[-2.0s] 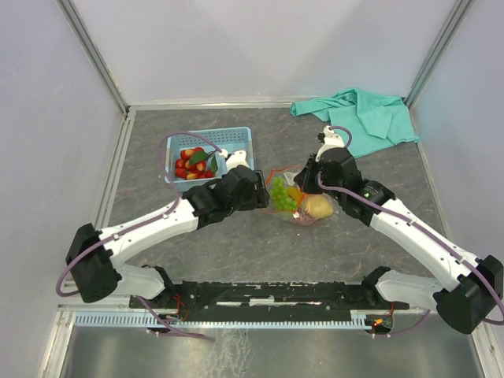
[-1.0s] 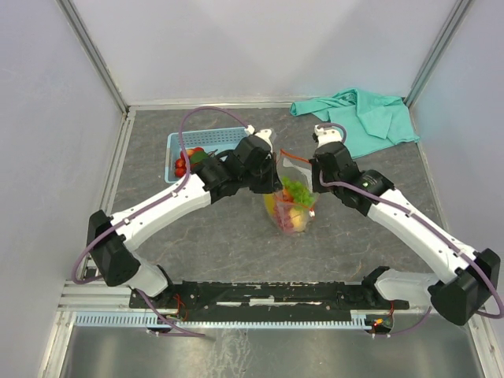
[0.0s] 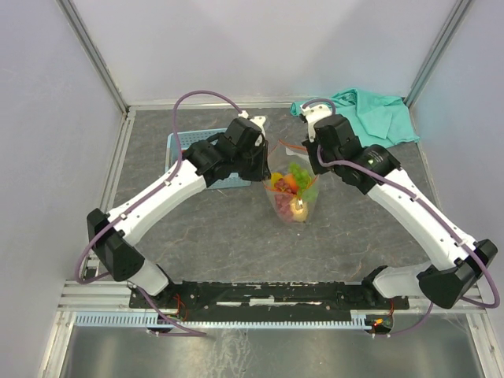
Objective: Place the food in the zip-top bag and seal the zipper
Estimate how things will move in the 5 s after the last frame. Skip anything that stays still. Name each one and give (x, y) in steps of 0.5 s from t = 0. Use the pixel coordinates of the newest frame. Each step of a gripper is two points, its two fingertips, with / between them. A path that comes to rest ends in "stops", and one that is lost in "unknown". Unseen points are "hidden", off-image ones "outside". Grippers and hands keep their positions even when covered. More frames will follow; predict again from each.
clear zip-top bag with orange zipper: (292, 183) (295, 186) (299, 188) (299, 188) (299, 188) (298, 188) (298, 188) (297, 190) (298, 193) stops
red fruit bunch with leaves: hidden hidden (195, 164) (195, 164) (195, 164) (197, 163) (200, 156) (202, 143) (236, 152) (270, 168) (282, 183)
robot's left gripper: (270, 176)/(270, 176) (267, 177)/(271, 178) (227, 155)/(248, 157) (210, 149)/(229, 158) (207, 146)/(220, 154) (211, 153)/(212, 154) (206, 133)/(206, 133) (200, 116)/(200, 116) (224, 126)/(224, 126) (259, 140)/(259, 140) (274, 155)/(274, 155)
robot's right gripper: (314, 158)/(314, 158) (317, 161)/(317, 161) (319, 159)/(319, 159) (315, 160)/(315, 160) (312, 160)/(312, 160) (311, 161)/(311, 161) (310, 161)/(310, 161) (311, 163)/(311, 163) (311, 166)/(311, 166) stops

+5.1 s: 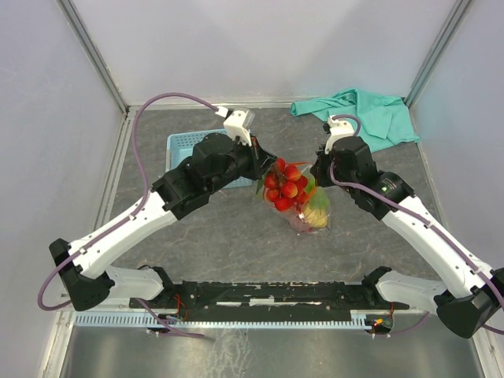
red fruit bunch with leaves: (283, 184) (288, 188) (287, 187) (292, 190) (297, 205) (295, 206) (291, 204) stops
robot's left gripper: (275, 157)/(275, 157) (284, 161)/(284, 161) (283, 156)/(283, 156) (290, 160)/(290, 160) (293, 186)/(293, 186) (283, 178)/(291, 176) (267, 183)/(286, 180) (250, 188)/(265, 185) (264, 196)/(264, 196) (269, 190)/(269, 190) (270, 188)/(270, 188)
robot's right gripper: (313, 169)/(313, 169) (310, 169)/(310, 169) (308, 169)/(308, 169) (306, 169)/(306, 169) (303, 170)/(303, 170) (300, 173)/(300, 173) (301, 172)/(301, 172) (301, 173)/(301, 173) (301, 173)/(301, 173) (304, 168)/(306, 168) (283, 177)/(303, 170)

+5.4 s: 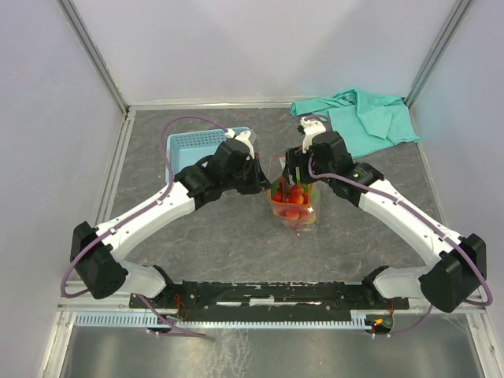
robot's left gripper: (271, 186)/(271, 186) (272, 187)/(272, 187) (271, 186)/(271, 186) (267, 186)/(267, 186) (267, 186)/(267, 186) (265, 186)/(266, 185) (269, 164)/(284, 169) (300, 191)/(311, 202) (309, 200)/(309, 200) (308, 199)/(308, 199) (303, 196)/(303, 196)
robot's right gripper: (284, 174)/(303, 167) (282, 177)/(300, 171) (291, 172)/(314, 163) (313, 209)/(330, 196) (306, 210)/(312, 203) (311, 202)/(311, 202) (313, 204)/(313, 204) (317, 199)/(317, 199) (316, 197)/(316, 197) (311, 200)/(315, 195) (306, 194)/(308, 191)

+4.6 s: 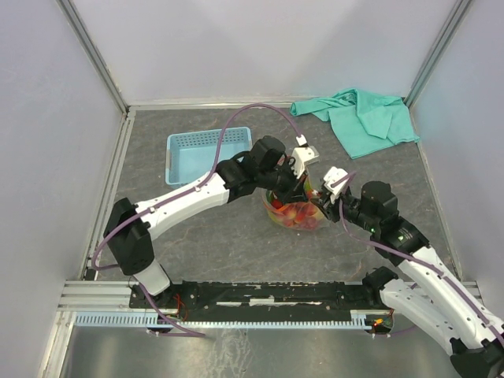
robot's left gripper: (307, 199)/(307, 199) (303, 196)/(303, 196) (296, 178)/(302, 193) (307, 176)/(310, 192) (311, 190)/(311, 190) (308, 188)/(308, 189) (307, 188)/(307, 194) (309, 191)/(309, 192) (295, 187)/(295, 187) stops

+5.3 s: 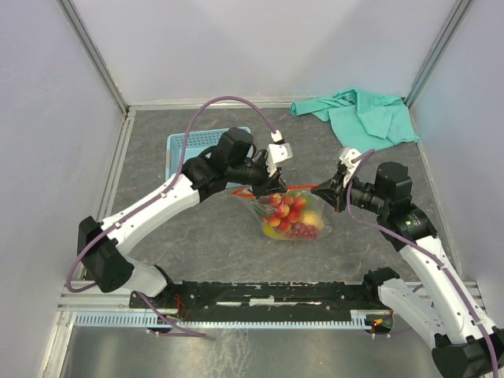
clear zip-top bag with orange zipper: (288, 211) (295, 204) (301, 202) (302, 191) (304, 186) stops
red fruit bunch with leaves: (283, 211) (288, 204) (293, 199) (295, 189) (297, 186) (302, 191) stops
robot's left gripper: (285, 188)/(285, 188) (263, 189)/(263, 190) (253, 187)/(254, 187) (254, 179)/(254, 179) (263, 174)/(263, 175) (252, 173)/(261, 177) (175, 192)/(201, 187) (138, 213)/(161, 203) stops
robot's right gripper: (312, 189)/(312, 189) (326, 183)/(326, 183) (338, 177)/(338, 177) (338, 171)/(338, 171) (339, 167)/(340, 167) (347, 178)/(364, 174) (388, 211)/(422, 212) (399, 218)/(433, 225) (393, 219)/(426, 226) stops

